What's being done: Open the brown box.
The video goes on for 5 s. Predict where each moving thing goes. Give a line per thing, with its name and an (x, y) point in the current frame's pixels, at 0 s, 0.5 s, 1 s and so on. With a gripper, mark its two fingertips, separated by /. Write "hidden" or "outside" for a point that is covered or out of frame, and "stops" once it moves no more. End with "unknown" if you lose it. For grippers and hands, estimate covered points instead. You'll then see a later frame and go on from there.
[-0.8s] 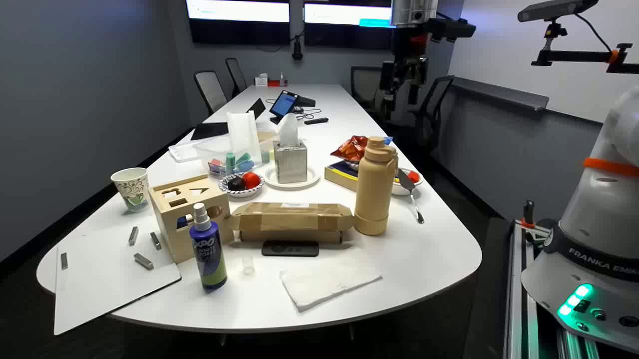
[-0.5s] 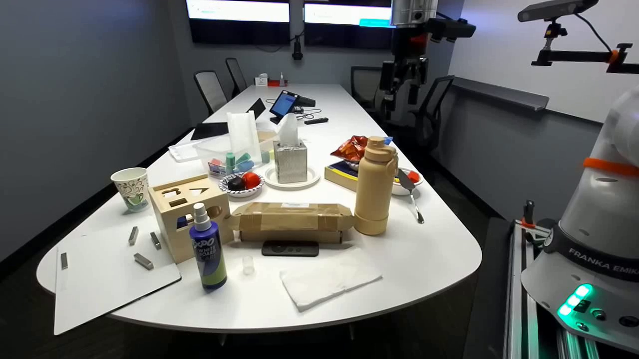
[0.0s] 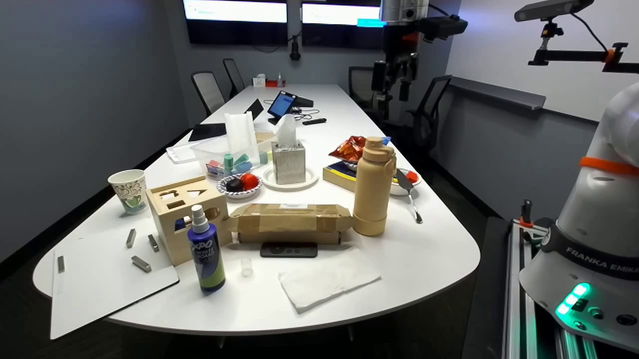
gripper: (404, 101)/(385, 110) (365, 108)/(346, 132) (351, 155)/(335, 184) (330, 185)/(315, 216) (316, 200)/(303, 232) (311, 206)/(299, 238) (309, 206)/(297, 237) (308, 201)/(297, 232) (306, 198)/(294, 228) (305, 182)/(292, 212) (305, 163)/(292, 192)

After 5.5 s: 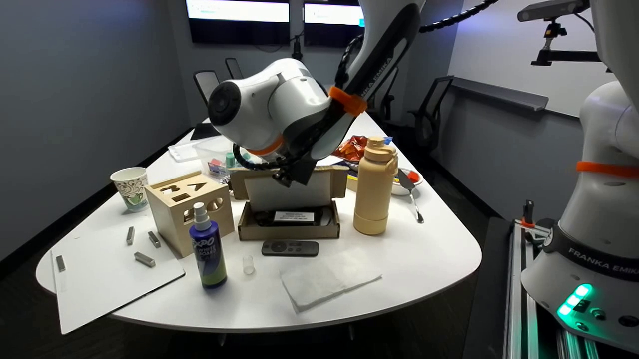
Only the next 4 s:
gripper: (309, 149)/(296, 178) (316, 148)/(303, 174) (318, 150)/(305, 175) (316, 160)/(303, 185) (315, 164)/(303, 189) (313, 166)/(302, 191) (312, 170)/(301, 194) (313, 172)/(301, 196) (307, 163)/(293, 186)

